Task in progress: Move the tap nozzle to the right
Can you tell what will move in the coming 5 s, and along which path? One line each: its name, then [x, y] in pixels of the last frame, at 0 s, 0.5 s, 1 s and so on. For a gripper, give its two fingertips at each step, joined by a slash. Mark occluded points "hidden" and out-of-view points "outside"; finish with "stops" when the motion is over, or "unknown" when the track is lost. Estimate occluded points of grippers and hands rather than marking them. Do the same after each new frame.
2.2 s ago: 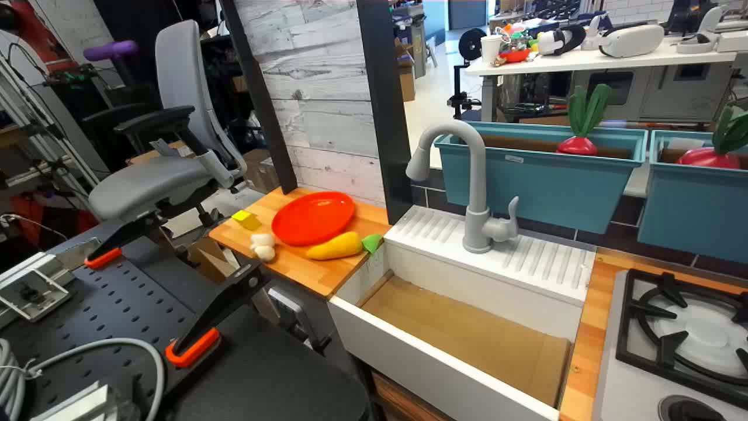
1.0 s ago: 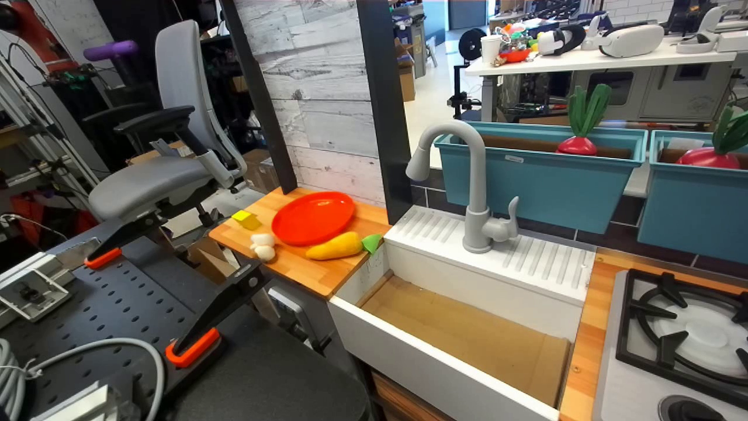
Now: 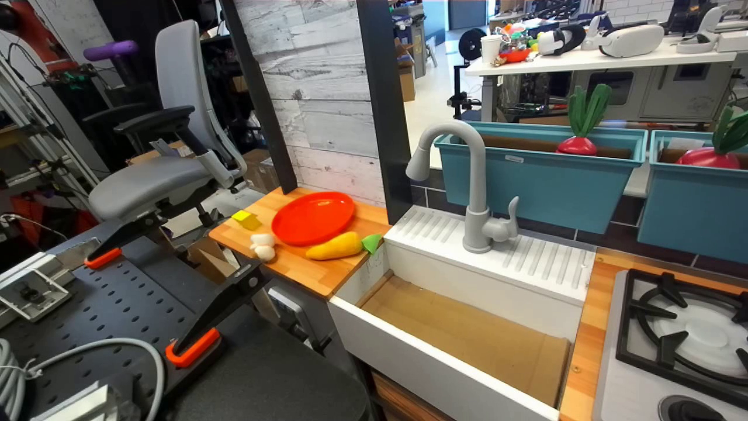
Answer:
gripper: outside outside outside outside outside outside outside outside [333, 5]/outside [363, 31]/[363, 7] [399, 108]/[402, 78]

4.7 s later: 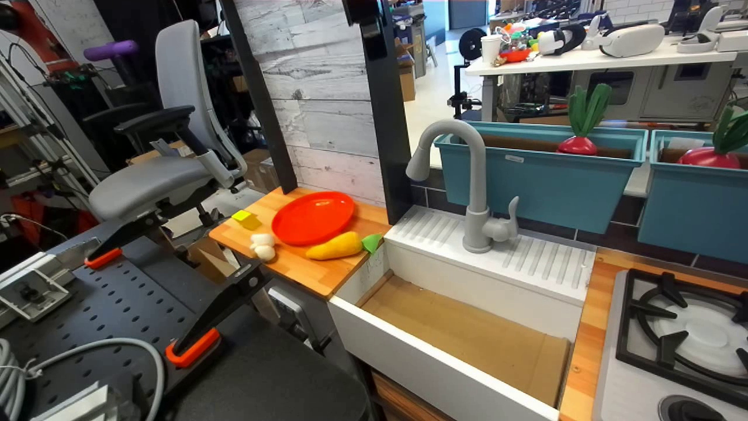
gripper: [379, 57]/[379, 30] [408, 125]/[411, 94] [422, 152]/[428, 120] [427, 158]/[434, 132] [433, 161]/[435, 152] [433, 161]/[434, 154] [445, 165]/[442, 158] [456, 165]/[451, 158] [464, 167]/[449, 143] [425, 164]/[422, 129] [411, 165]/[411, 139]

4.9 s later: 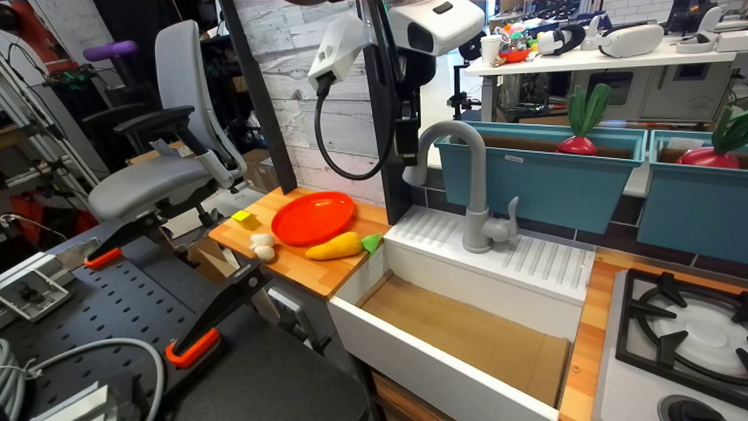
gripper: [410, 165]/[411, 137] [415, 168]/[416, 153] [428, 168]/[428, 141] [429, 162]/[429, 151] [432, 164]/[429, 154] [435, 167]/[430, 158] [439, 165]/[434, 157] [444, 166]/[437, 159] [448, 168]/[439, 161] [457, 171]/[441, 161] [487, 175]/[446, 158]

